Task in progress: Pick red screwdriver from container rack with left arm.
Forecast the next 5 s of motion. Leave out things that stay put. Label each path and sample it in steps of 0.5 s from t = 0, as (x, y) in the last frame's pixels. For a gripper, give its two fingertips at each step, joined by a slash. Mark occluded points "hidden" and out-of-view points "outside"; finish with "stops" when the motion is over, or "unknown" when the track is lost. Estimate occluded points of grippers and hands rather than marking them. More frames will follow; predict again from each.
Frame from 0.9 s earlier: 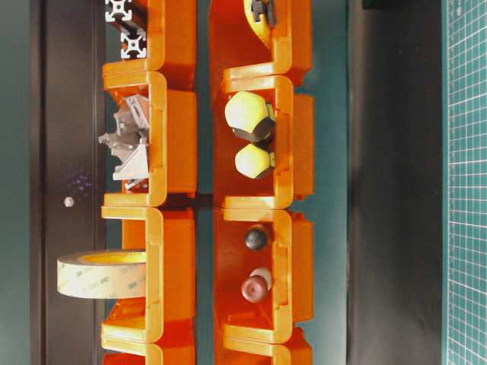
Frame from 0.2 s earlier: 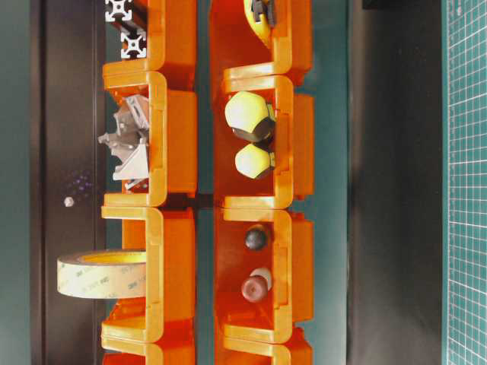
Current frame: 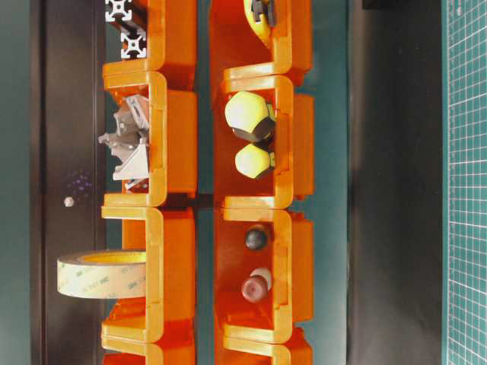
red and white screwdriver: (259, 282) (259, 282) (259, 282) (259, 282) (259, 282) (259, 282) hidden (259, 282) (259, 282) (256, 281) (230, 278)
black two-finger gripper: outside outside (91, 340)/(97, 343) (144, 334)/(149, 336) (197, 305)/(203, 306) (215, 283)/(228, 282) (206, 276)/(256, 272) (212, 276)/(282, 273) (227, 279)/(285, 277) (234, 279)/(273, 277) (226, 274)/(256, 273)

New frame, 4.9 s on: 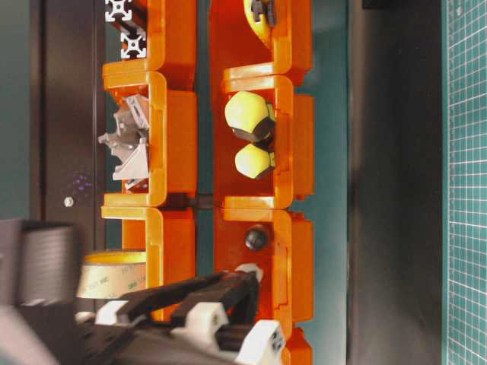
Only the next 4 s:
red and white screwdriver: (245, 275) (147, 291) (79, 305) (161, 296) (325, 233) (356, 205) hidden hidden hidden
black two-finger gripper: (226, 274)/(256, 273) outside outside outside (278, 252)/(329, 276) (312, 216)/(360, 238) (327, 190)/(414, 224) (236, 201)/(316, 236) (119, 228)/(146, 252)

